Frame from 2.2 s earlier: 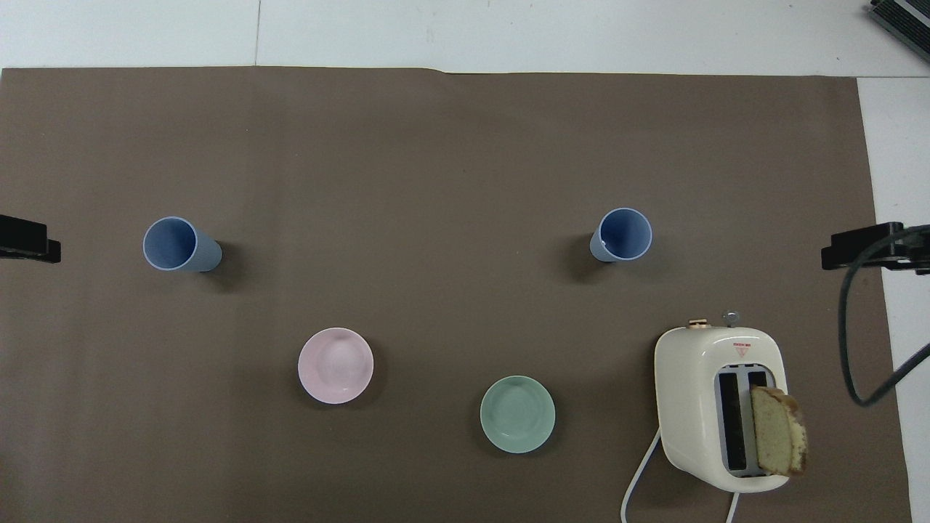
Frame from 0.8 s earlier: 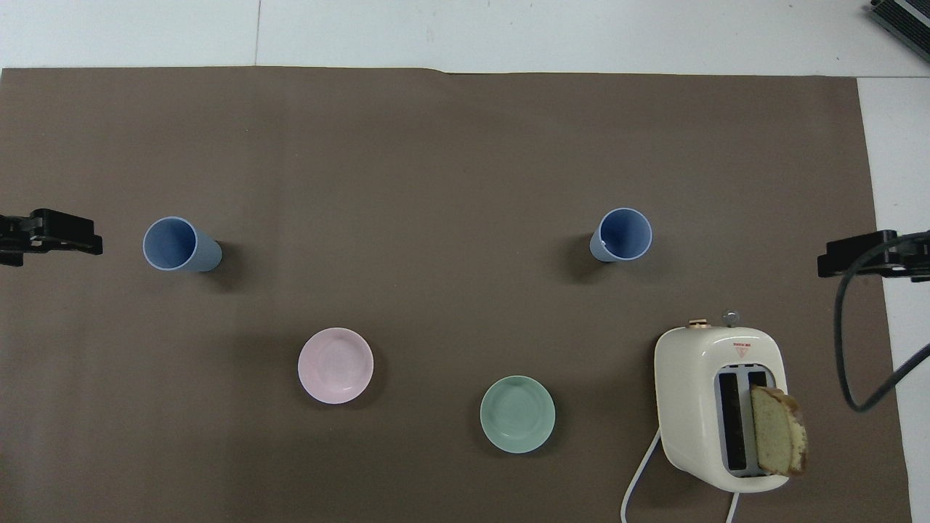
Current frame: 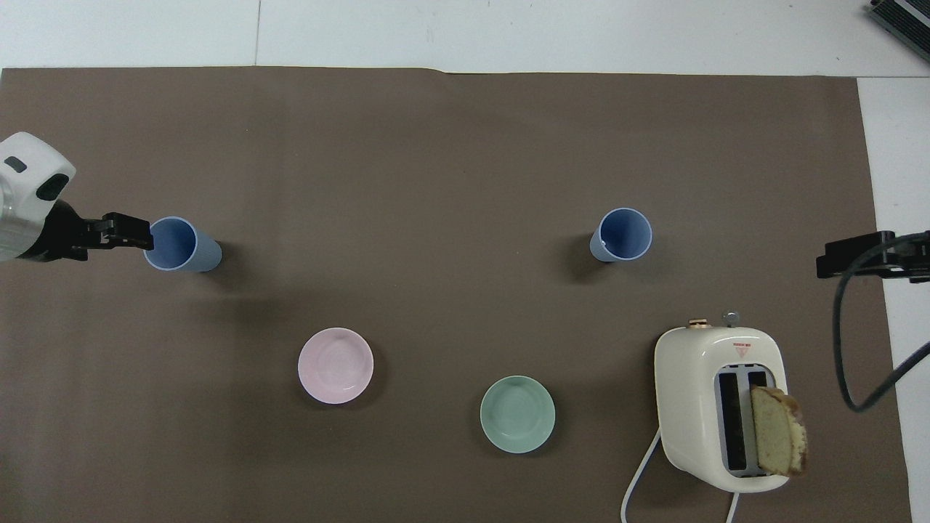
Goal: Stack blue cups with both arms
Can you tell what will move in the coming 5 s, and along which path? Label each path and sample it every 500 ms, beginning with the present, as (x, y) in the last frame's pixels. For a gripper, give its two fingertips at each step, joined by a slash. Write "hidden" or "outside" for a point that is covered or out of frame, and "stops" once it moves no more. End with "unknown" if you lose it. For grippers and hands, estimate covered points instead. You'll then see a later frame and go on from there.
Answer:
blue cup: (182, 244) (182, 244) (182, 244) (183, 249) (178, 248) (216, 232) (310, 230) (391, 241) (417, 247) stops
robot's left gripper: (160, 240)/(101, 250) (156, 243)/(99, 254) (171, 250)/(117, 260) (166, 258)/(154, 260) (152, 246)/(149, 246) (252, 231)/(250, 232) (352, 242)/(349, 243) (392, 249)/(390, 250) (397, 250)/(394, 250) (415, 246)/(375, 253) (402, 227)/(347, 239)
robot's right gripper: (909, 273)/(821, 268) (910, 274)/(822, 269) (910, 274)/(822, 270) (910, 275)/(822, 270) (910, 275)/(822, 271) (910, 276)/(822, 271) (910, 276)/(822, 271) (909, 276)/(821, 272) (909, 277)/(821, 272) (910, 279)/(822, 275) (870, 254)/(789, 251)

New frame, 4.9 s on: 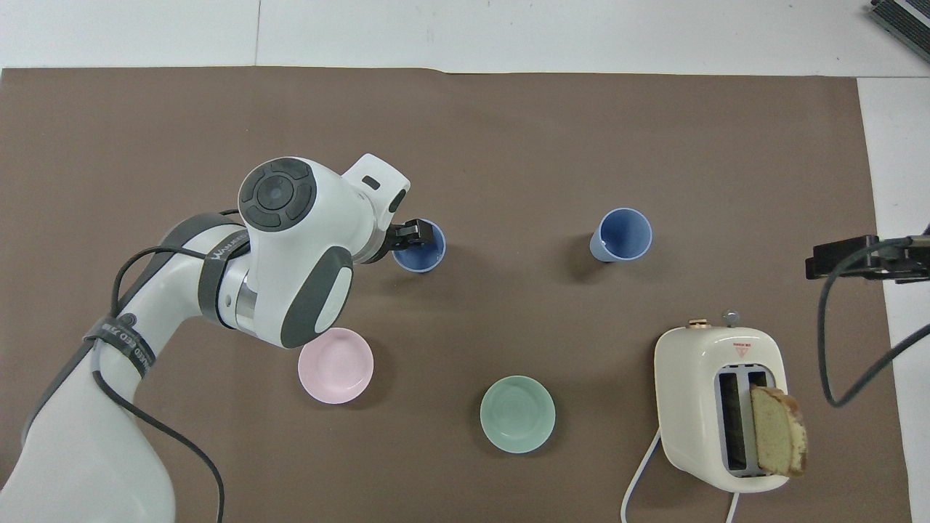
blue cup: (620, 235) (620, 235) (620, 235) (620, 235) (620, 235) (622, 235) (623, 235) (629, 229) (550, 238) (476, 235) (439, 229)
robot's left gripper: (408, 232)/(354, 243) (300, 198)/(236, 212) (166, 198)/(89, 208) (101, 216)/(14, 223) stops
robot's right gripper: (879, 259)/(796, 255) (771, 213)/(703, 215) (700, 211)/(643, 220) (683, 227)/(630, 237) (663, 230)/(640, 235) (647, 233)/(644, 233) (649, 223)/(646, 224) (656, 221)/(652, 221) (568, 241)/(564, 242) (506, 238)/(502, 238) (463, 231)/(459, 231)

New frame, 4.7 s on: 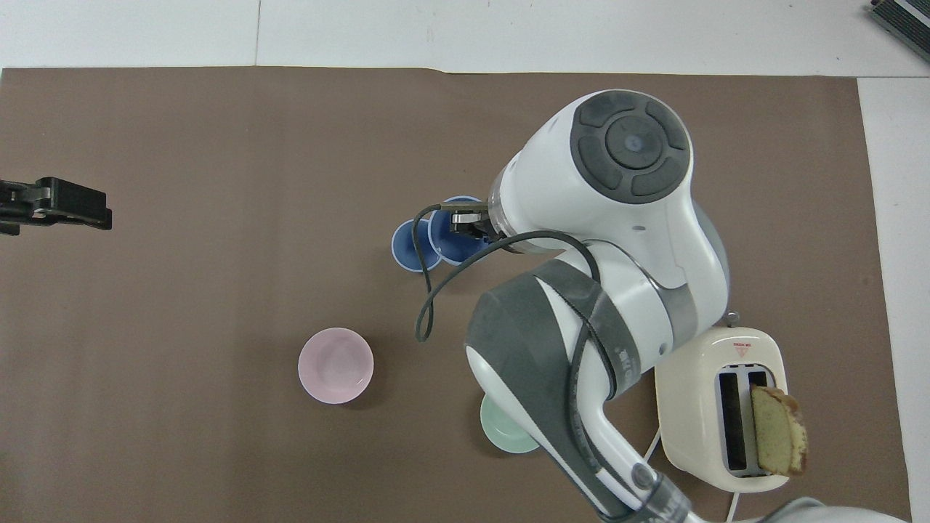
blue cup: (461, 231) (429, 228) (420, 226) (417, 225) (416, 225) (414, 224) (416, 229) (417, 235) stops
robot's right gripper: (491, 234)/(487, 234) (460, 232)/(457, 231) (448, 231)/(444, 231) (449, 228)/(446, 227) (446, 226)/(443, 226) (445, 228)/(441, 227) (445, 236)/(442, 235) (447, 241)/(444, 241) (460, 241)/(428, 239) (484, 223)/(422, 218) (564, 193)/(497, 189)

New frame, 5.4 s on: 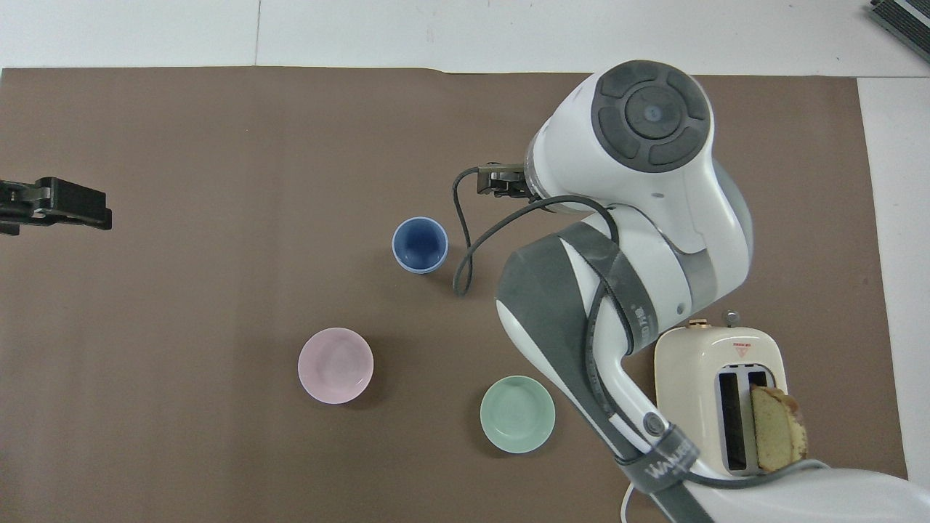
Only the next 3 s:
robot's right gripper: (631, 181)/(560, 180) (774, 197)/(688, 190) (905, 239)/(811, 216) outside/(852, 234) stops

